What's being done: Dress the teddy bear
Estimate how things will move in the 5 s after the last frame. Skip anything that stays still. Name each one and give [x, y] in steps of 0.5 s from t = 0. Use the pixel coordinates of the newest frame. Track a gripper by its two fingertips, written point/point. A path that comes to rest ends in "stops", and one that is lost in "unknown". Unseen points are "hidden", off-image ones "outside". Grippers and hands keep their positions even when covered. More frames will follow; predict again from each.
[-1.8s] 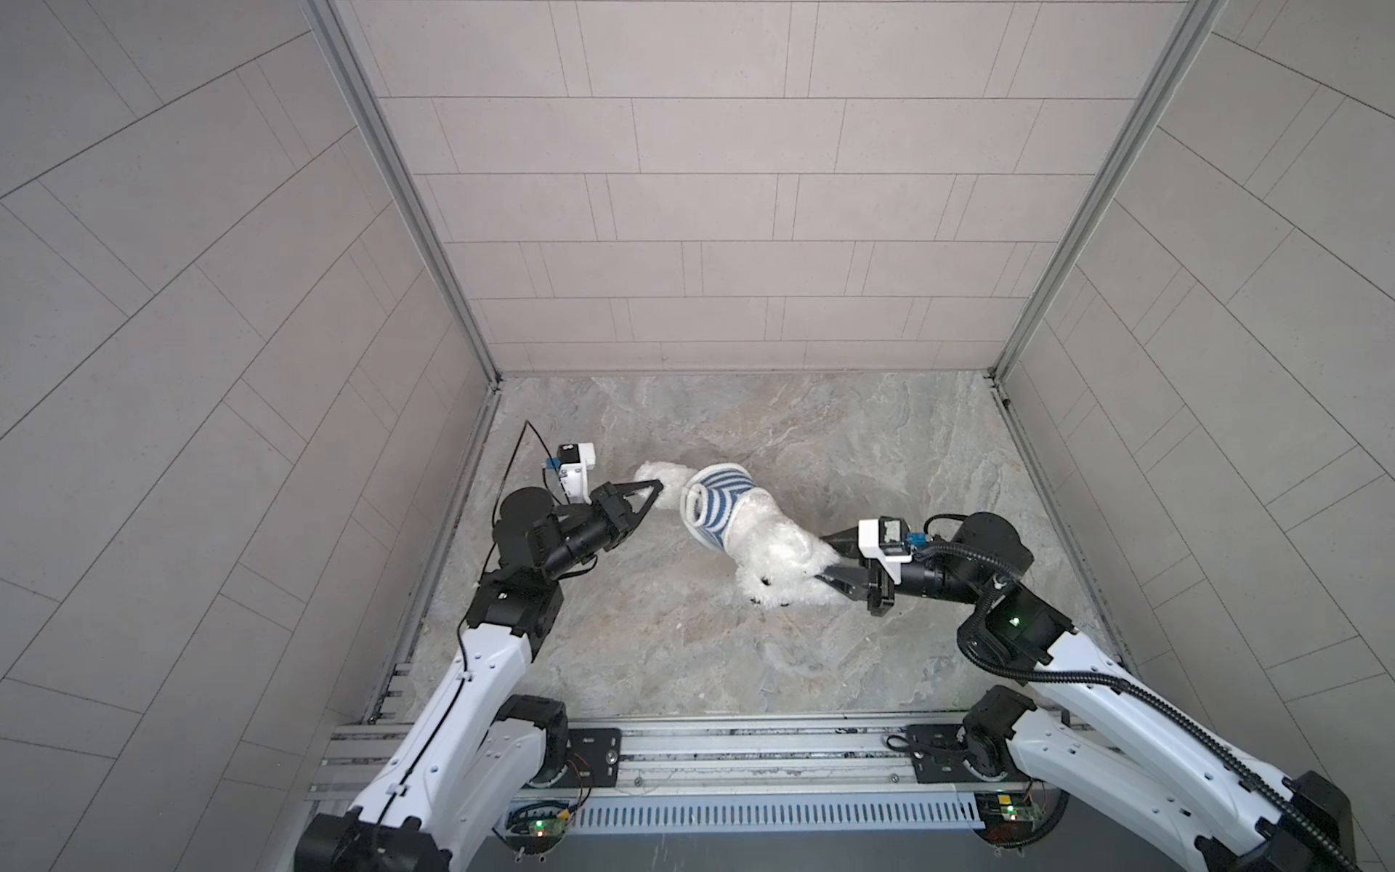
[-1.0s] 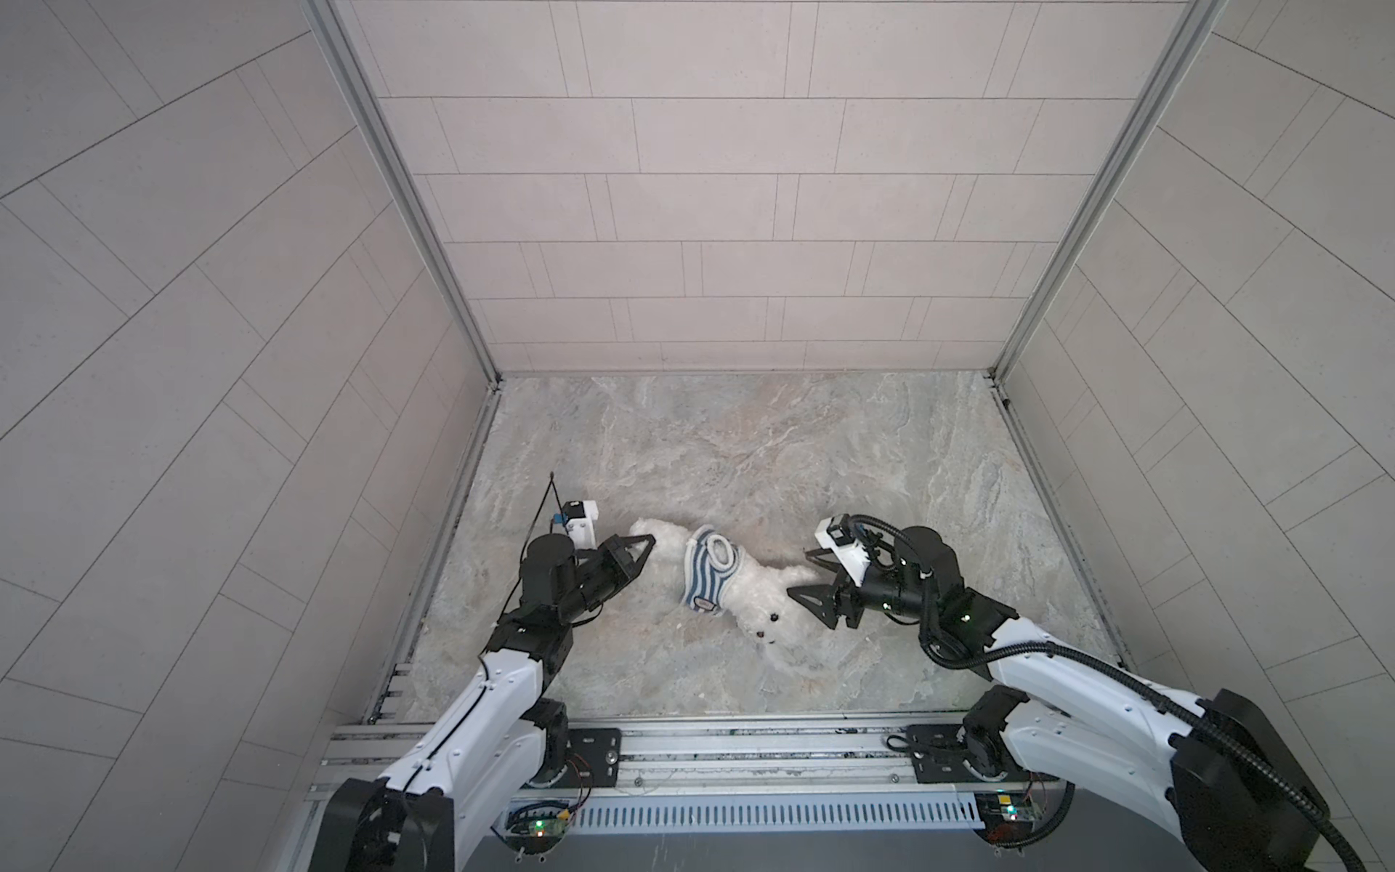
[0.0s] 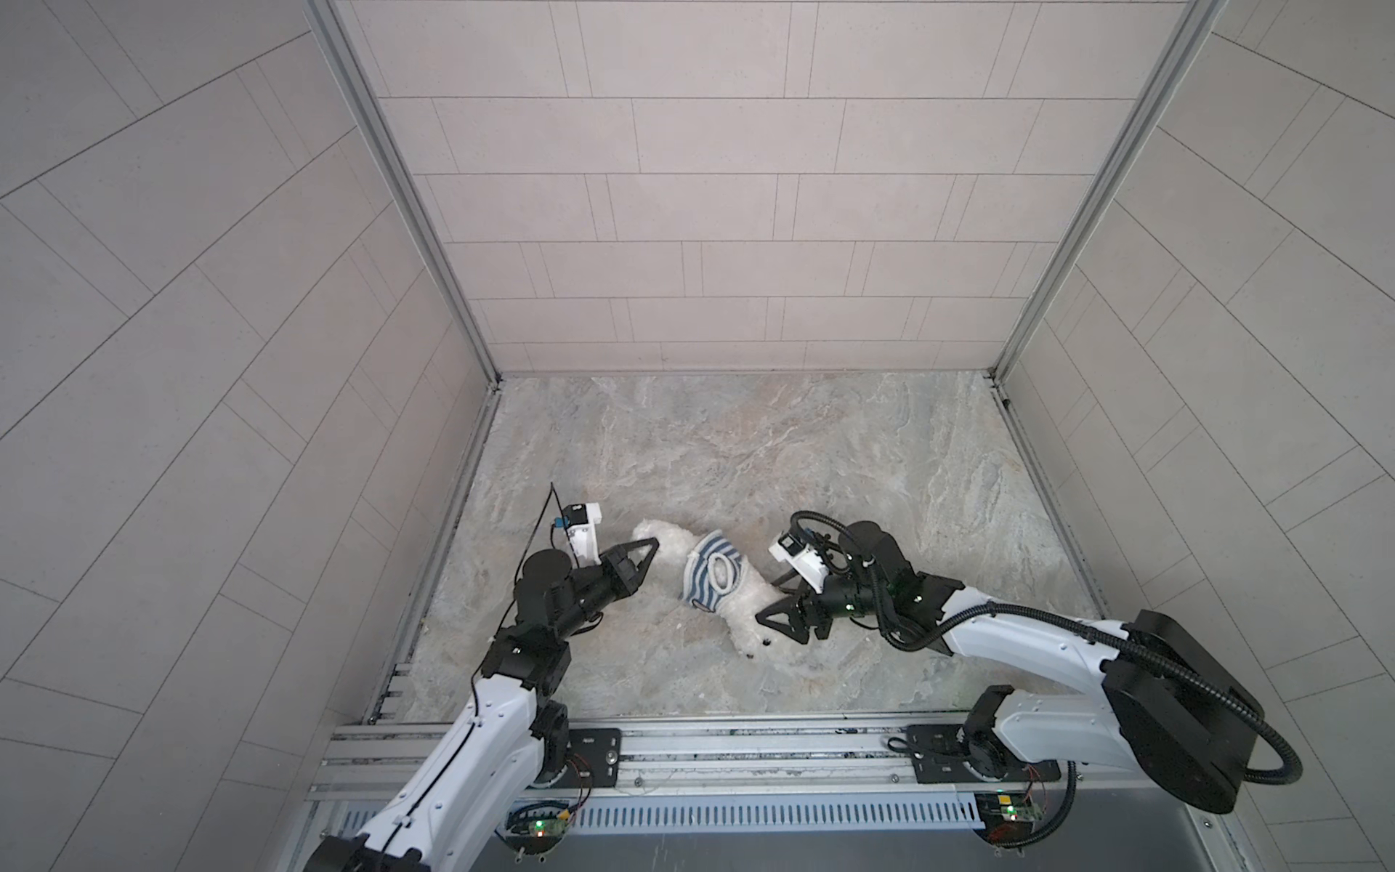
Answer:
white teddy bear: [728, 582] [728, 578] [728, 573] [729, 565] [733, 567] [735, 567] [736, 567] [739, 567] [747, 567] stops
blue striped sweater: [713, 571] [713, 566] [713, 559] [713, 551] [713, 554] [715, 556] [716, 555] [719, 552] [725, 548] [737, 546] [748, 543]
left gripper: [656, 538]/[658, 545] [657, 538]/[660, 548] [653, 542]/[655, 553] [657, 557]/[660, 568] [707, 570]/[713, 581] [711, 567]/[715, 578] [711, 567]/[715, 578] [713, 565]/[717, 576] [720, 557]/[725, 568] [729, 551]/[733, 562] [734, 546]/[738, 557]
right gripper: [754, 617]/[772, 580] [764, 604]/[775, 570] [772, 591]/[775, 559] [773, 580]/[767, 550] [771, 583]/[765, 552] [769, 586]/[765, 554] [771, 588]/[766, 555] [772, 589]/[768, 557] [772, 593]/[769, 560] stops

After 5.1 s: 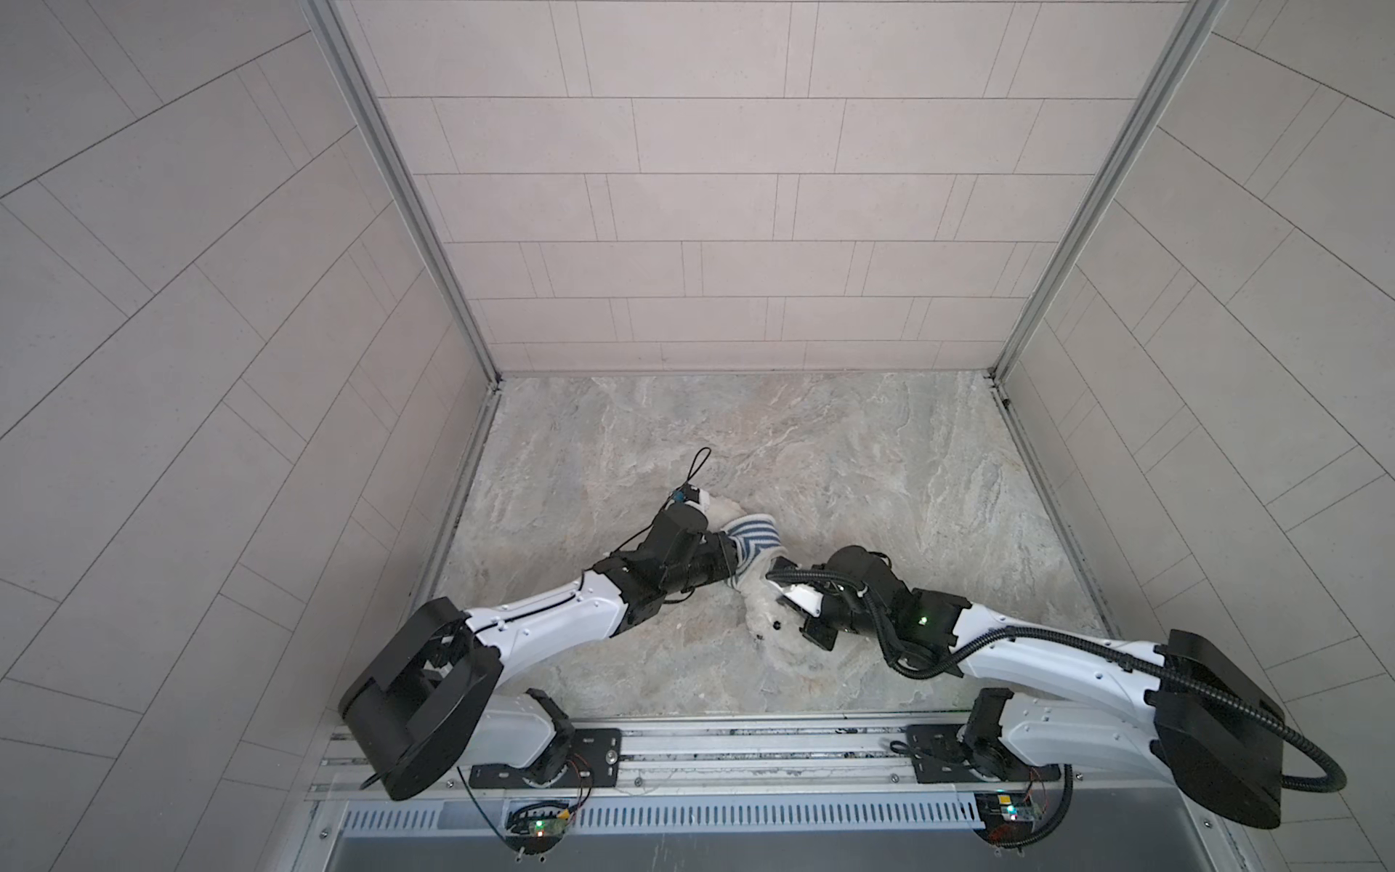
white teddy bear: [756, 565] [754, 565] [739, 586] [732, 593] [731, 603] [729, 608] [724, 602] [723, 600] [728, 587] stops
blue striped sweater: [750, 543] [741, 543] [717, 567] [735, 565] [738, 573] [742, 577] [743, 567] stops
left gripper: [735, 545]/[739, 556] [726, 547]/[730, 558] [711, 565]/[715, 573] [726, 567]/[730, 576] [729, 573]/[734, 580] [731, 576]/[735, 582] [723, 565]/[728, 571] [720, 554]/[725, 560] [725, 550]/[729, 556] [732, 557]/[736, 565] [734, 560]/[738, 569]
right gripper: [776, 599]/[778, 567] [787, 595]/[791, 565] [776, 608]/[793, 573] [765, 580]/[782, 538] [758, 569]/[769, 547] [756, 558]/[762, 551] [766, 549]/[771, 543] [769, 555]/[776, 542] [769, 567]/[782, 536] [759, 572]/[764, 535] [763, 565]/[760, 545]

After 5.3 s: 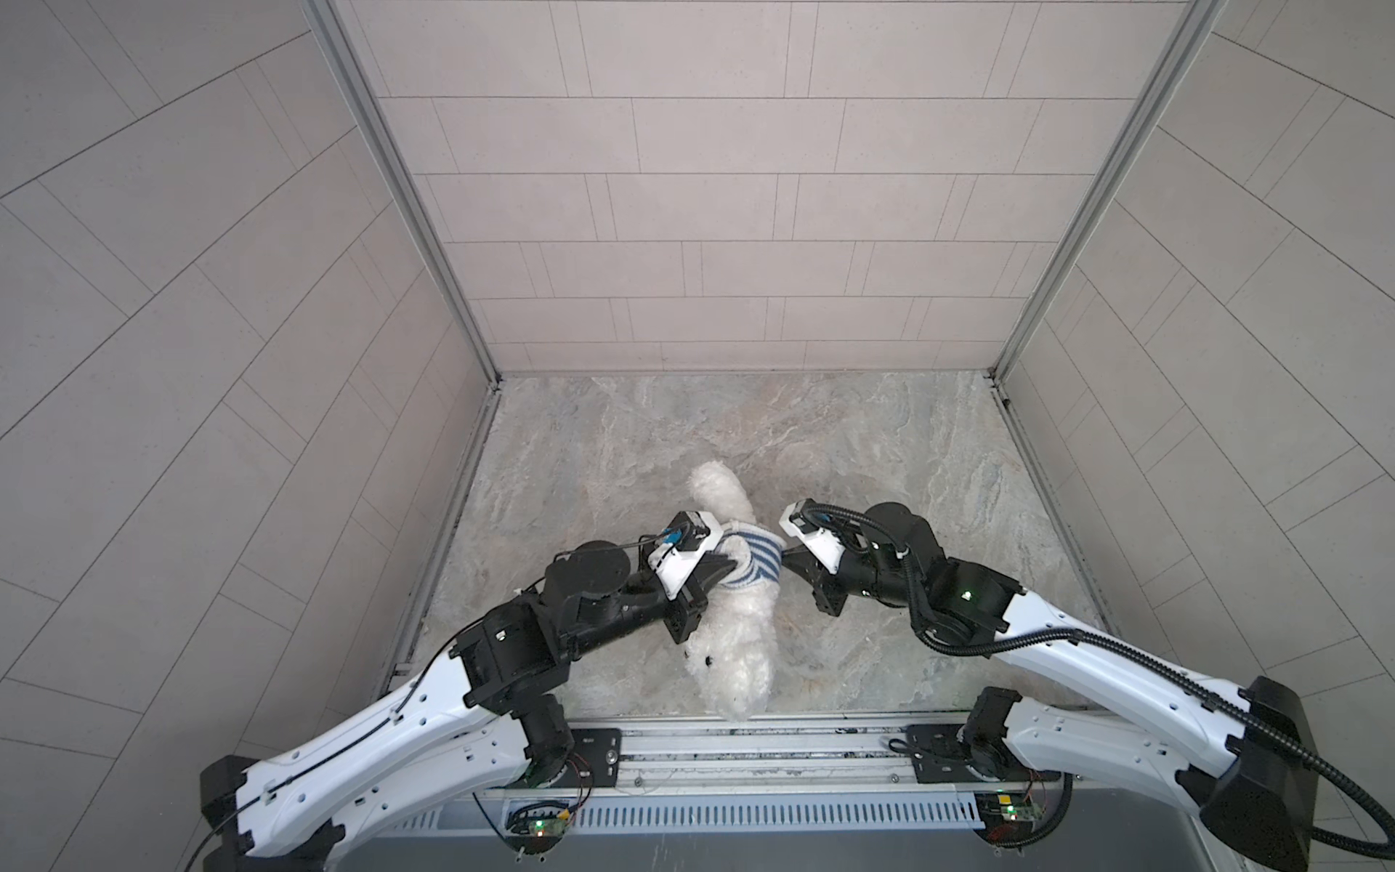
white teddy bear: [732, 589] [734, 589] [736, 583] [738, 576] [741, 563] [745, 560] [747, 572] [749, 585] stops
blue striped sweater: [745, 556] [755, 560] [749, 555] [749, 547] [753, 533] [756, 530] [761, 542] [766, 554] [771, 547] [764, 558] [782, 562]
left gripper: [732, 556]/[737, 565] [738, 560]/[742, 566] [749, 562]/[754, 569] [749, 551]/[754, 559] [746, 534]/[750, 543] [748, 534]/[752, 543] [751, 544]/[756, 552] [755, 555]/[759, 562] [754, 549]/[759, 556] stops
right gripper: [780, 558]/[785, 547] [771, 573]/[779, 540] [766, 569]/[769, 547] [767, 553]/[769, 540] [770, 531]/[773, 524] [778, 530]/[780, 521] [775, 542]/[779, 532] [773, 554]/[777, 543] [783, 538]/[787, 529] [779, 557]/[785, 535] [776, 568]/[785, 532]

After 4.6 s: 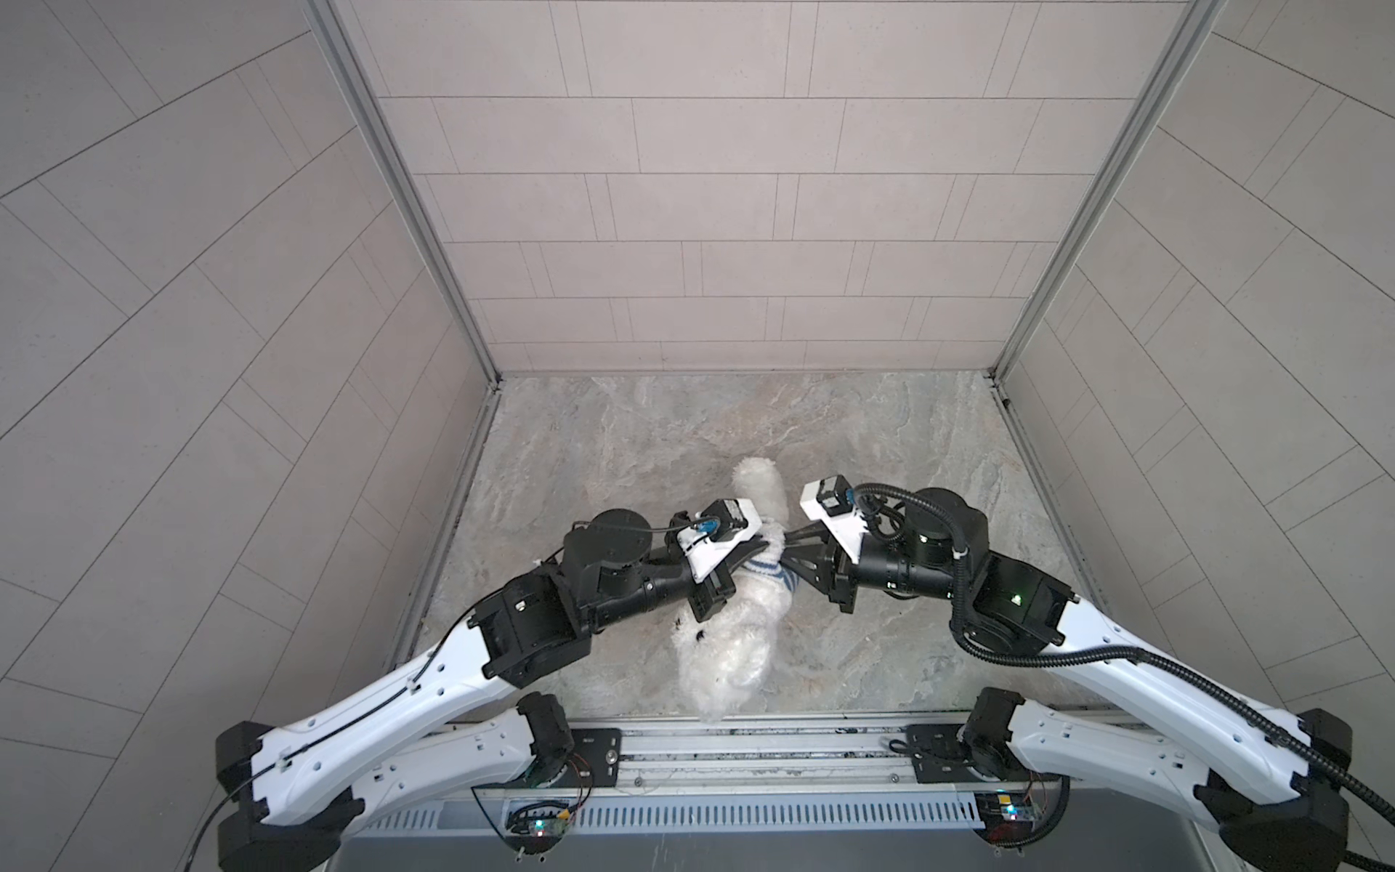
white teddy bear: [743, 591] [756, 584] [715, 572] [711, 573] [716, 569] [723, 572] [730, 576] [730, 580] [731, 585] [738, 587] [745, 590]
blue striped sweater: [763, 560] [785, 562] [715, 530] [698, 545] [700, 547] [703, 549] [708, 559] [708, 566] [709, 571] [716, 572] [723, 573]
left gripper: [765, 538]/[769, 545] [758, 541]/[763, 547] [705, 526]/[710, 537] [705, 545]/[709, 556] [710, 548]/[715, 559] [712, 552]/[717, 563] [717, 554]/[721, 565] [701, 554]/[705, 566] [688, 554]/[692, 567] [698, 559]/[702, 570] [709, 563]/[711, 572]
right gripper: [778, 560]/[785, 536] [776, 569]/[785, 532] [796, 596]/[823, 528] [763, 626]/[789, 565] [749, 610]/[776, 566] [762, 591]/[776, 563] [768, 593]/[776, 565] [770, 594]/[776, 565] [769, 593]/[774, 564] [750, 581]/[756, 558] [731, 568]/[737, 552]

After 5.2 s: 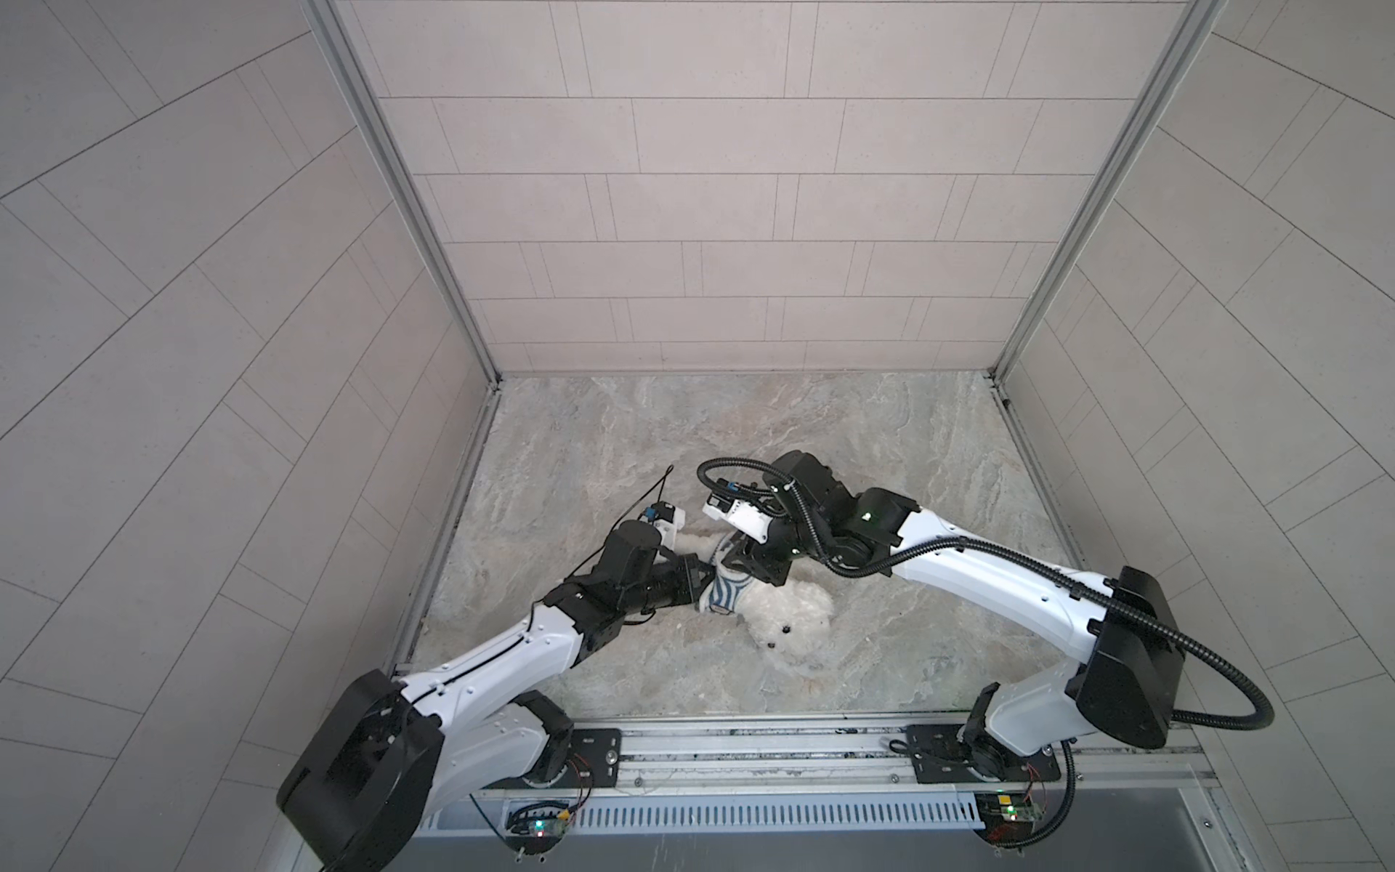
white teddy bear: [748, 591] [749, 591] [752, 592] [754, 593] [755, 591] [758, 584] [765, 558] [773, 533] [778, 520] stops
blue striped sweater: [726, 573] [726, 573] [727, 572] [729, 571] [730, 571] [732, 570] [748, 546] [763, 526] [771, 518] stops
left gripper: [713, 565]/[715, 573] [710, 565]/[712, 574] [704, 566]/[706, 575] [700, 567]/[702, 576] [689, 563]/[704, 575] [666, 550]/[701, 566] [673, 517]/[684, 543] [700, 476]/[703, 504] [719, 475]/[720, 503] [721, 499]/[721, 530] [735, 507]/[737, 536]
right gripper: [724, 562]/[730, 549] [725, 568]/[730, 552] [733, 570]/[734, 552] [739, 570]/[739, 551] [741, 563]/[746, 549] [745, 548]/[750, 540] [753, 529]/[756, 522] [778, 493]/[780, 486] [815, 484]/[810, 471] [849, 517]/[834, 493] [850, 551]/[835, 529]

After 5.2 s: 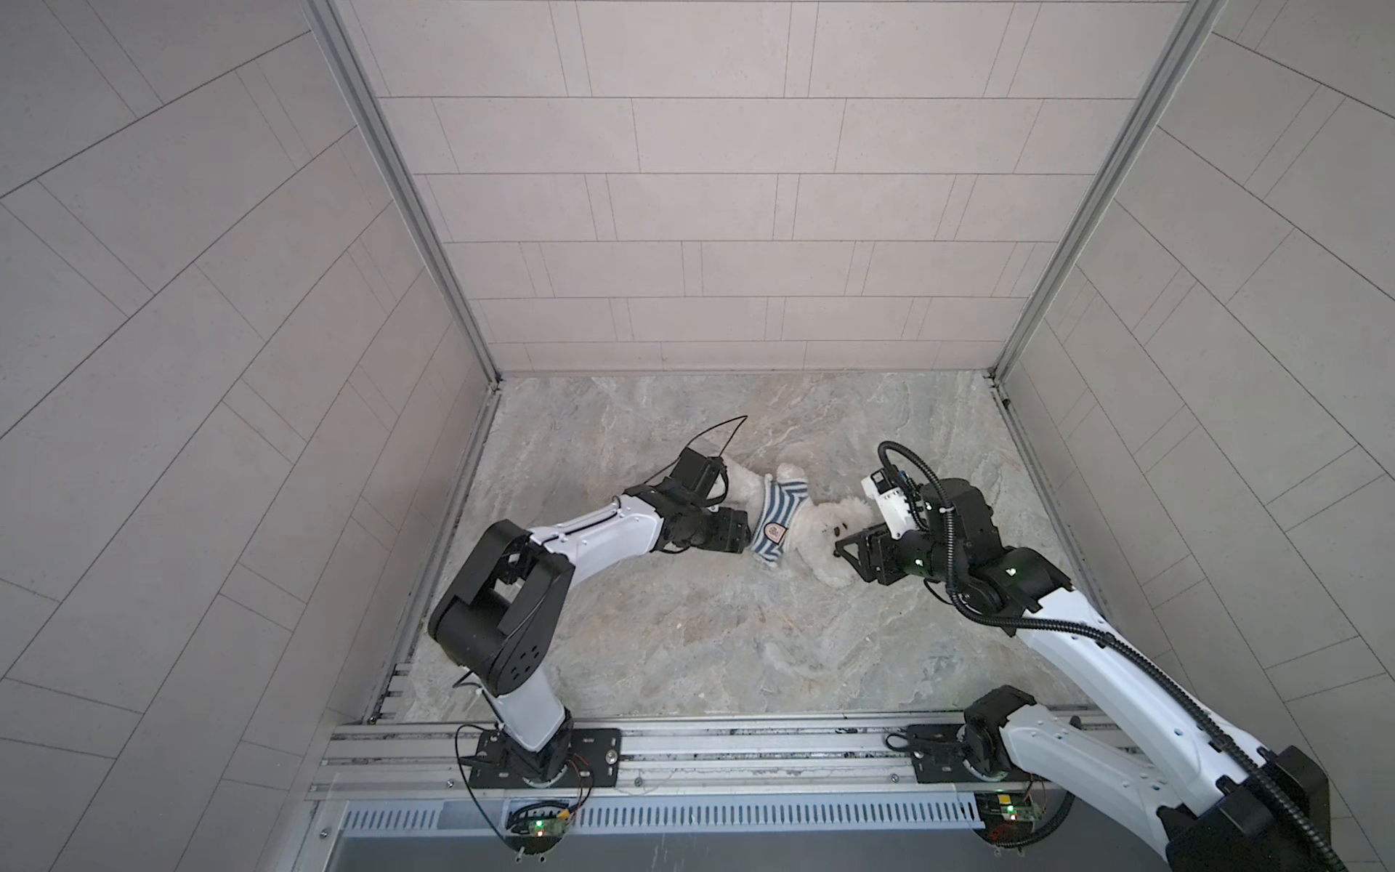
white teddy bear: [782, 521] [787, 521] [785, 521] [754, 552] [759, 576] [767, 584] [769, 584] [770, 585] [761, 576] [743, 571] [739, 571]
blue striped sweater: [776, 519] [780, 517] [778, 517] [758, 549] [764, 570] [771, 579] [774, 580] [777, 582] [769, 574] [749, 566] [745, 565]
left gripper: [745, 512]/[748, 541] [785, 532]/[796, 556] [798, 432]/[804, 453] [743, 495]/[746, 515] [729, 522]/[729, 542] [758, 546]/[756, 569] [809, 573]/[806, 602] [799, 584]/[798, 606] [764, 572]/[765, 592] [734, 558]/[736, 578] [730, 558]/[732, 578]
right gripper: [848, 565]/[833, 545] [854, 589]/[839, 569] [848, 591]/[835, 571] [819, 551]/[809, 535] [822, 553]/[810, 535] [836, 574]/[822, 552] [852, 599]/[837, 576] [844, 593]/[830, 569] [821, 573]/[806, 553] [792, 539]/[779, 524] [796, 541]/[785, 525]

